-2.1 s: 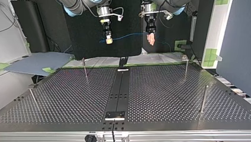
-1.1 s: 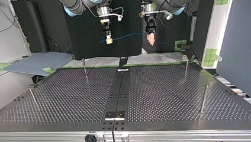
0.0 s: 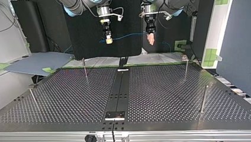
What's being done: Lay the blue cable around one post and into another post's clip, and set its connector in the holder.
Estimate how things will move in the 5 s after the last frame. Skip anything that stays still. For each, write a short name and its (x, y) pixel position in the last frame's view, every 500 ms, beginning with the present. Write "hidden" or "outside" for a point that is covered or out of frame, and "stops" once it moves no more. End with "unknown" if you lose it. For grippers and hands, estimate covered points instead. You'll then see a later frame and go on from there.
blue cable: (133, 34) (132, 34) (131, 33) (131, 32) (133, 39) (136, 48) (141, 54) (146, 60) (159, 70) (173, 76) (177, 80)
robot's left gripper: (151, 38) (151, 38) (151, 38) (150, 35) (152, 40) (157, 49) (166, 57) (180, 70) (199, 79) (230, 89) (228, 93)
robot's right gripper: (109, 41) (109, 41) (105, 37) (104, 39) (107, 49) (106, 58) (103, 64) (102, 68) (106, 74) (114, 77) (117, 81)

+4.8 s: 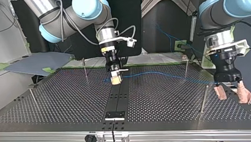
blue cable: (176, 77) (178, 84) (179, 90) (177, 92) (176, 94) (174, 96) (170, 95) (167, 96) (163, 94) (160, 89) (159, 84)
robot's left gripper: (230, 91) (234, 99) (246, 108) (235, 109) (227, 106) (218, 99) (213, 99) (214, 100) (214, 100) (216, 100) (216, 100)
robot's right gripper: (117, 79) (118, 83) (120, 87) (127, 91) (127, 96) (105, 95) (96, 90) (87, 82) (80, 75) (82, 64) (81, 54)

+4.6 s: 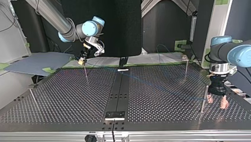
blue cable: (160, 88) (158, 83) (157, 79) (154, 76) (151, 80) (152, 80) (152, 79) (154, 77) (155, 76) stops
robot's left gripper: (216, 100) (217, 100) (216, 99) (215, 99) (215, 99) (215, 99) (215, 99) (214, 98) stops
robot's right gripper: (83, 61) (79, 52) (70, 47) (64, 42) (58, 47) (63, 49) (66, 51) (69, 55) (74, 55) (75, 55) (76, 54)

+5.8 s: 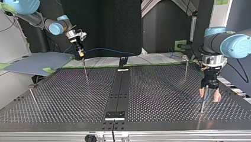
blue cable: (160, 75) (160, 75) (161, 75) (162, 75) (162, 75) (162, 74) (162, 74) (163, 74) (165, 72) (166, 72) (164, 75)
robot's left gripper: (209, 93) (207, 91) (209, 88) (213, 89) (212, 88) (210, 86) (213, 86) (215, 84) (222, 90) (231, 99) (237, 107)

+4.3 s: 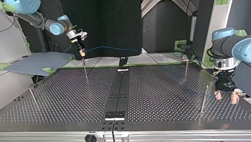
blue cable: (167, 71) (165, 74) (163, 77) (161, 77) (159, 75) (158, 75) (163, 74) stops
robot's left gripper: (225, 95) (235, 103) (236, 108) (227, 100) (217, 90) (213, 86) (216, 90) (212, 92) (217, 90) (218, 89) (217, 86)

